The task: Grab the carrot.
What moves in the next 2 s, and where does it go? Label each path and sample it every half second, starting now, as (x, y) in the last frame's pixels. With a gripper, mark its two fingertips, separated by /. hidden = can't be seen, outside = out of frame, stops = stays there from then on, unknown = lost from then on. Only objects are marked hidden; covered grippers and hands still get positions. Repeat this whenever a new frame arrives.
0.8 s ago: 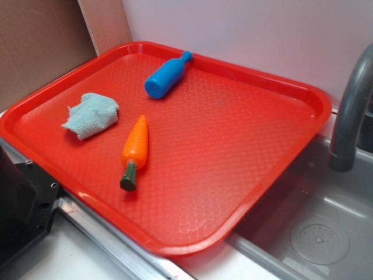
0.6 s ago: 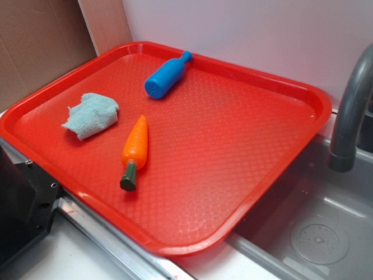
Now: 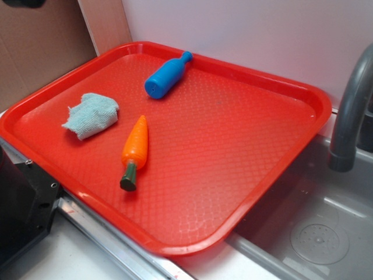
robot's right gripper: outside/(40, 5) (46, 63)/(101, 47) (110, 119)/(160, 112) (127, 150)/(172, 147) (137, 154)/(170, 152)

